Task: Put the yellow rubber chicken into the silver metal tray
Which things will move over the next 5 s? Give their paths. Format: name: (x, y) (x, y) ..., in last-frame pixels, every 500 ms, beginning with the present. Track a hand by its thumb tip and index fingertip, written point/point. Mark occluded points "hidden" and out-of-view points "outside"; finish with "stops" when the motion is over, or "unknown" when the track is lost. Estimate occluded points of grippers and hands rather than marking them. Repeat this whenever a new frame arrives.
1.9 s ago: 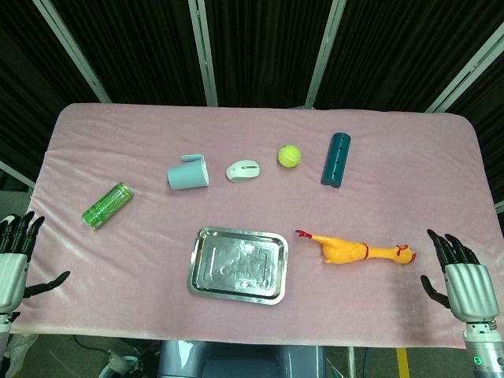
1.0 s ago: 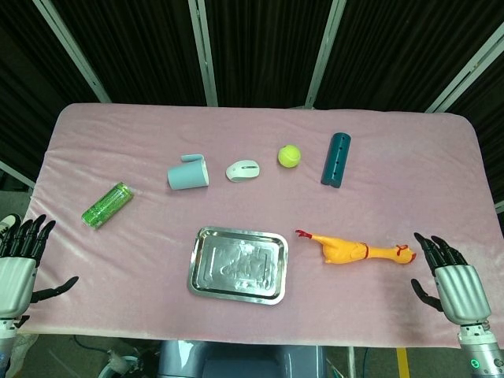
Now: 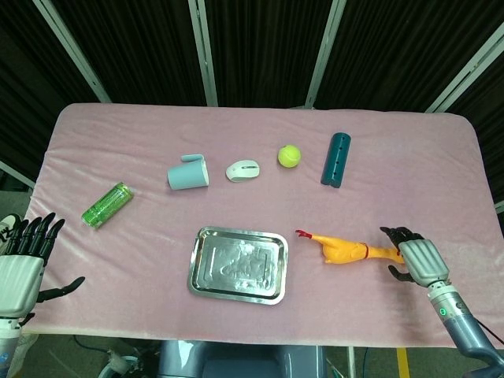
yellow rubber chicken: (356, 250) (356, 250) (356, 250) (355, 251) (351, 246) (347, 244) (340, 243) (313, 246) (288, 255) (274, 253) (272, 249)
left robot hand: (84, 278)/(64, 220) (86, 278)/(66, 220) (83, 278)/(62, 220) (82, 278)/(61, 220) (87, 277)/(70, 220) (105, 276)/(94, 216) (154, 275)/(157, 213) (217, 278)/(233, 217) (243, 273)/(257, 213) (251, 272)/(260, 223) (255, 266)/(257, 231)
right robot hand: (390, 266)/(380, 228) (389, 264)/(382, 235) (382, 261)/(374, 234) (378, 259)/(376, 246) (375, 257)/(375, 244) (372, 256)/(373, 243) (365, 257)/(366, 244) (343, 261)/(343, 247) (317, 267)/(317, 253) (302, 264)/(302, 250) (302, 258)/(302, 245)

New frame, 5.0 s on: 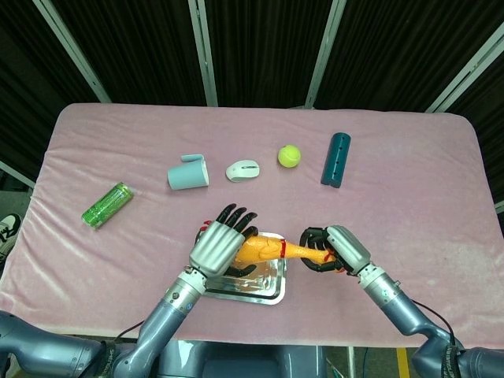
yellow rubber chicken: (272, 249) (274, 244) (276, 240) (278, 240) (281, 237) stops
left robot hand: (255, 266)/(257, 231) (258, 259)/(258, 225) (261, 253)/(259, 222) (263, 252)/(261, 221) (258, 249)/(261, 211) (255, 247)/(260, 197) (256, 245)/(259, 198) (261, 245)/(258, 206) (261, 244)/(260, 209) (262, 244)/(263, 211) (262, 246)/(263, 214)
right robot hand: (302, 258)/(302, 245) (303, 255)/(303, 242) (306, 253)/(305, 240) (308, 252)/(307, 239) (310, 250)/(310, 237) stops

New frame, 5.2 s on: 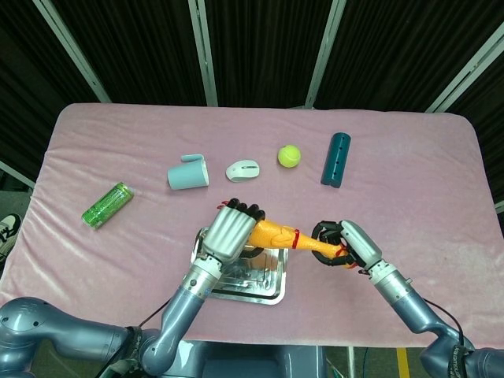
yellow rubber chicken: (283, 237) (284, 234) (283, 235) (282, 239) (282, 238) (282, 238) (284, 236) (282, 238) (266, 254) (248, 267) (251, 268)
left robot hand: (262, 247)/(263, 216) (260, 243)/(271, 193) (261, 246)/(272, 198) (266, 251)/(270, 221) (266, 249)/(271, 220) (266, 249)/(271, 216) (261, 252)/(269, 206) (244, 252)/(250, 192) (208, 246)/(205, 183) (171, 241)/(161, 179) (163, 237)/(150, 174)
right robot hand: (313, 251)/(313, 238) (313, 250)/(313, 237) (311, 251)/(312, 238) (310, 252)/(311, 239) (310, 252)/(311, 238) (311, 251)/(311, 238) (313, 249)/(314, 236) (312, 253)/(312, 239) (295, 264)/(294, 251) (277, 274)/(274, 259) (284, 275)/(273, 254)

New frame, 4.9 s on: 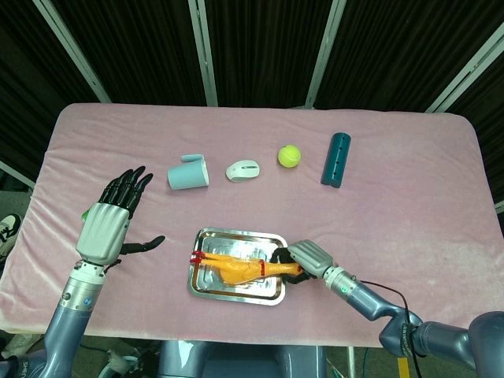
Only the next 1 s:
left robot hand: (164, 237)/(152, 175) (157, 235)/(144, 172) (120, 237)/(101, 178)
right robot hand: (280, 275)/(272, 261) (296, 277)/(277, 226) (364, 239)/(359, 204)

